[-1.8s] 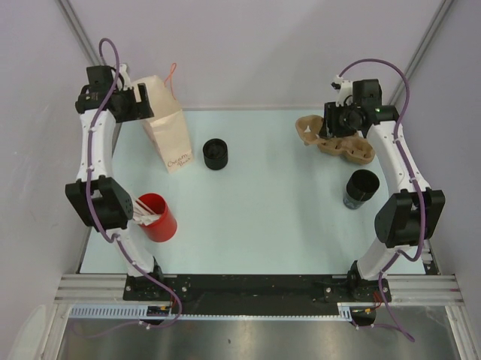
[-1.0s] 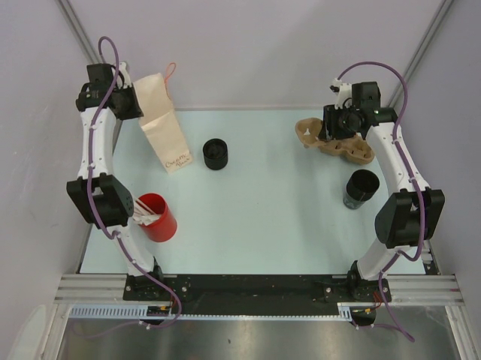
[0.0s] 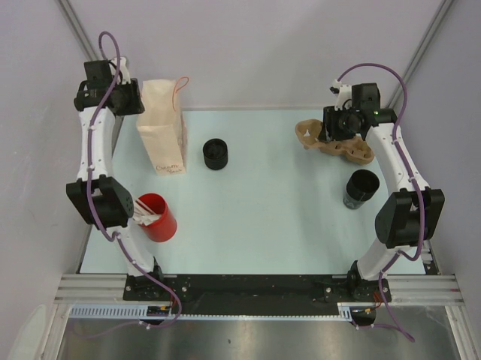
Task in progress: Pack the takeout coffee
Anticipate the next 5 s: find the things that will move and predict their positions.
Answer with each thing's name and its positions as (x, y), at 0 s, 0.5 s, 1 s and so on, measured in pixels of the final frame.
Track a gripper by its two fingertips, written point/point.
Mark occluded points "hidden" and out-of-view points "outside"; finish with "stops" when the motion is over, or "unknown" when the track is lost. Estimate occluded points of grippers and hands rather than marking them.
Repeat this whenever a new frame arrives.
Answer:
paper bag with orange handles: (162, 126) (162, 126) (160, 120) (177, 107) (223, 119) (243, 139) (262, 159) (267, 164) stops
brown pulp cup carrier: (327, 133) (328, 133) (328, 133) (329, 133) (341, 111) (322, 107) (300, 105) (278, 113) (273, 119) (271, 124) (271, 130)
robot's left gripper: (132, 110)/(144, 109) (139, 109)/(139, 109) (137, 100)/(137, 100) (154, 88)/(154, 88) (201, 94)/(201, 94) (233, 114)/(233, 114) (248, 129)/(248, 129) (253, 133)/(253, 133) (258, 134)/(258, 134) (254, 132)/(254, 132) (253, 132)/(253, 132)
robot's right gripper: (320, 138)/(330, 137) (321, 138)/(331, 137) (321, 138)/(331, 137) (323, 137)/(332, 136) (335, 112)/(346, 109) (335, 100)/(346, 94) (298, 107)/(305, 101) (275, 116)/(279, 114) (271, 123)/(274, 122) (271, 128)/(275, 128) (269, 138)/(275, 138)

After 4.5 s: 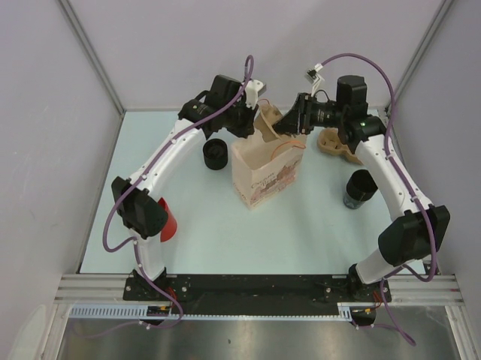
brown pulp cup carrier: (271, 124) (271, 130) (270, 132) (266, 140) (266, 147) (265, 150) (266, 154) (268, 156) stops
robot's right gripper: (271, 128)/(275, 128) (269, 138)/(275, 138) (272, 138)/(280, 137) (269, 144)/(278, 142) (270, 150)/(279, 146) (269, 155)/(278, 151) (268, 158)/(277, 154) (271, 164)/(280, 159) (273, 168)/(281, 163) stops

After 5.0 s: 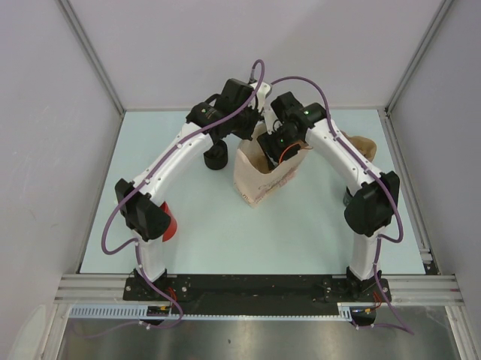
paper bag with orange handles: (268, 160) (265, 154) (273, 153) (274, 153) (265, 155) (266, 156) (269, 165) (273, 181) (277, 176) (284, 184) (289, 188)
brown pulp cup carrier: (268, 159) (266, 158) (274, 160) (274, 162) (264, 165) (264, 166) (267, 170) (271, 180) (275, 182) (283, 202) (289, 209)
robot's left gripper: (253, 131)/(253, 132) (254, 127)/(254, 127) (260, 118)/(260, 118) (257, 126)/(258, 126) (259, 130)/(259, 130) (263, 134)/(263, 134) (269, 149)/(269, 149) (274, 173)/(274, 173) (276, 169)/(276, 169) (269, 150)/(269, 150) (270, 150)/(270, 150)
robot's right gripper: (271, 169)/(283, 162) (265, 163)/(281, 153) (270, 146)/(286, 137) (280, 131)/(295, 118) (291, 149)/(304, 131) (298, 167)/(308, 147) (303, 186)/(303, 186) (315, 215)/(315, 215) (321, 218)/(321, 218) (310, 167)/(310, 167) (306, 159)/(306, 159)

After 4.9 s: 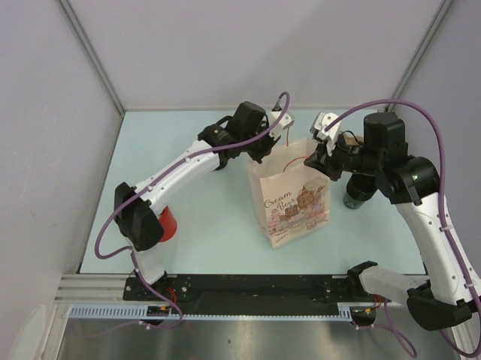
paper bag with orange handles: (289, 192) (289, 179) (282, 172) (283, 166) (279, 163) (273, 160) (276, 159) (281, 168) (291, 180) (294, 187) (295, 189)
brown pulp cup carrier: (289, 213) (288, 200) (281, 192) (282, 187) (278, 180) (271, 170) (275, 167) (279, 172) (285, 179) (286, 184) (286, 185)
robot's left gripper: (269, 152)/(269, 152) (270, 142)/(270, 142) (263, 147)/(263, 147) (265, 124)/(265, 124) (264, 129)/(265, 129) (264, 125)/(264, 125) (267, 116)/(267, 116) (271, 132)/(271, 132) (285, 153)/(285, 153) (290, 156)/(290, 156) (290, 157)/(290, 157)
robot's right gripper: (305, 161)/(305, 161) (308, 153)/(308, 153) (300, 160)/(300, 160) (307, 140)/(307, 140) (307, 155)/(307, 155) (311, 195)/(311, 195) (311, 212)/(311, 212) (316, 226)/(316, 226) (322, 234)/(322, 234) (324, 237)/(324, 237) (333, 236)/(333, 236)

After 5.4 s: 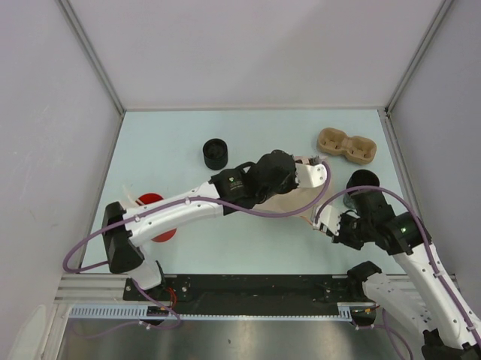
paper bag with orange handles: (296, 191) (301, 192) (303, 191) (295, 173) (285, 169) (286, 172) (291, 168) (297, 160) (291, 156) (281, 144) (276, 144)
brown pulp cup carrier: (287, 185) (290, 186) (291, 186) (287, 179) (280, 183) (281, 190) (289, 190) (297, 185) (289, 178) (276, 156) (272, 150)
robot's left gripper: (287, 167)/(287, 167) (302, 182)/(302, 182) (301, 173)/(301, 173) (289, 154)/(289, 154) (280, 142)/(280, 142) (278, 139)/(278, 139) (276, 137)/(276, 137) (276, 126)/(276, 126) (276, 125)/(276, 125) (273, 118)/(273, 118) (266, 143)/(266, 143)
robot's right gripper: (337, 238)/(337, 238) (340, 243)/(340, 243) (341, 240)/(341, 240) (334, 204)/(334, 204) (322, 154)/(322, 154) (318, 139)/(318, 139) (311, 143)/(311, 143) (321, 122)/(321, 122) (316, 124)/(316, 124) (308, 124)/(308, 124) (302, 144)/(302, 144)

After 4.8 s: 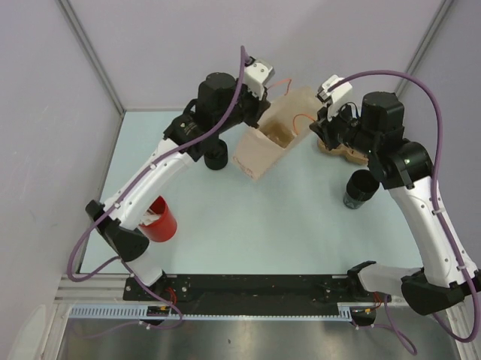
paper bag with orange handles: (277, 133) (275, 156) (290, 166) (294, 175) (296, 175) (295, 181) (295, 182) (291, 169) (286, 155) (282, 136) (278, 115)
brown pulp cup carrier: (271, 141) (273, 159) (290, 188) (297, 198) (295, 197) (300, 204) (300, 205) (293, 188) (285, 171) (280, 147) (277, 121)
robot's left gripper: (270, 105)/(270, 105) (268, 139)/(268, 140) (269, 121)/(270, 122) (266, 118)/(273, 123) (259, 102)/(274, 112) (279, 113)/(284, 118) (278, 115)/(284, 121) (277, 120)/(277, 120) (279, 98)/(279, 98) (274, 88)/(274, 88) (263, 65)/(264, 66)
robot's right gripper: (311, 125)/(311, 125) (301, 149)/(301, 149) (311, 135)/(311, 135) (313, 132)/(313, 132) (316, 139)/(316, 139) (316, 144)/(316, 144) (316, 143)/(316, 143) (316, 143)/(316, 143) (314, 136)/(314, 136) (314, 110)/(314, 110) (317, 100)/(317, 100)

